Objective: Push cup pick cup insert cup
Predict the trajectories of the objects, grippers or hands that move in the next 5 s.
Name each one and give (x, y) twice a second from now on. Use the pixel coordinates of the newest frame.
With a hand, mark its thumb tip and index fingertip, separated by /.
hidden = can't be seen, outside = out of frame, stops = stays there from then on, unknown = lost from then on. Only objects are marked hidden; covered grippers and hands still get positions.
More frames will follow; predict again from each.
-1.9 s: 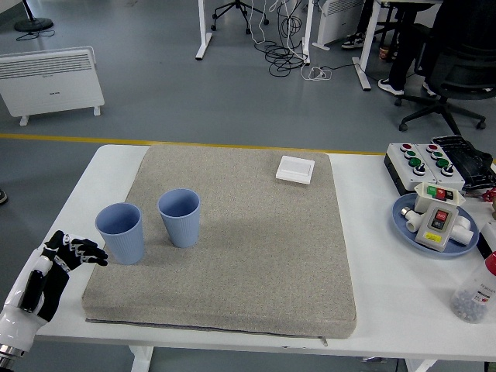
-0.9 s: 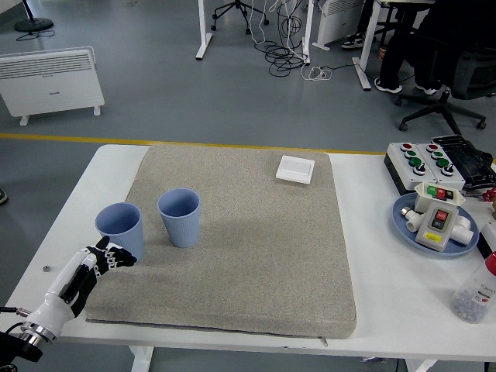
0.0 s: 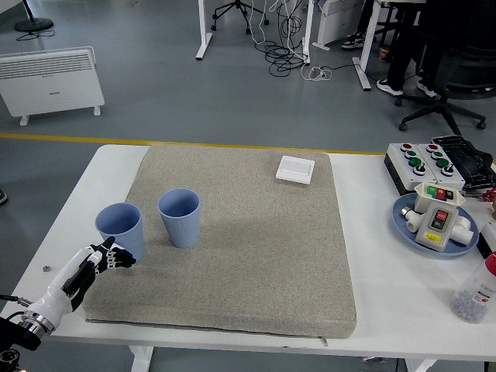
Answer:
blue ribbed cup: (121, 232) (122, 230) (125, 223) (130, 214) (134, 208) (136, 204) stops
black and white robot hand: (112, 238)/(126, 251) (114, 235)/(126, 248) (119, 226)/(131, 240) (125, 215)/(136, 228) (131, 206)/(142, 219) (137, 202)/(146, 215) (121, 190)/(134, 201) (141, 176)/(151, 173) (180, 208)/(185, 164) (192, 231)/(203, 175) (190, 237)/(204, 184)

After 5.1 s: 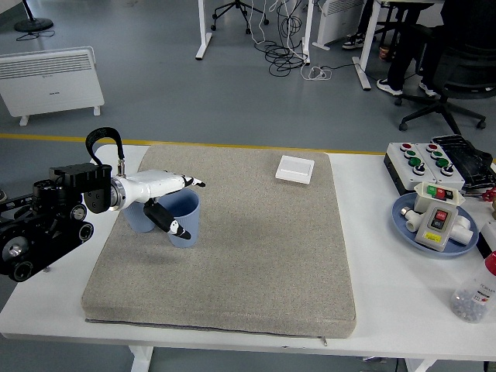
blue ribbed cup: (180, 217) (180, 217) (180, 217) (181, 217) (189, 215) (192, 193) (163, 143) (144, 143) (131, 158) (125, 164) (124, 170)
black and white robot hand: (189, 237)/(204, 185) (180, 236)/(198, 185) (175, 233)/(197, 190) (177, 230)/(198, 192) (184, 228)/(205, 188) (188, 207)/(208, 165) (161, 158)/(177, 113) (142, 157)/(158, 114) (131, 172)/(145, 129) (125, 177)/(138, 136) (123, 183)/(136, 142)

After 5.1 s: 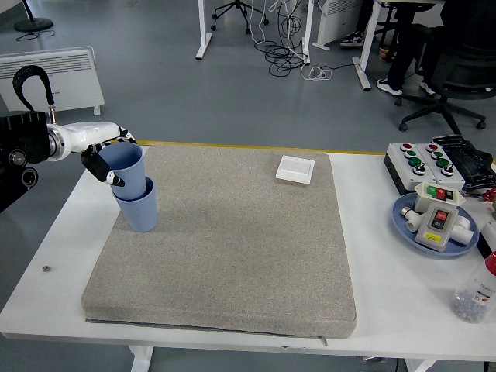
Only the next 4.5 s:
blue ribbed cup: (124, 170) (135, 195) stops
black and white robot hand: (123, 184)/(136, 143) (138, 183)/(137, 148) (151, 167)/(150, 116) (133, 73)/(140, 65) outside (0, 209)/(21, 167) (0, 223)/(22, 177) (0, 242)/(23, 191) (0, 249)/(25, 197) (2, 254)/(28, 202)

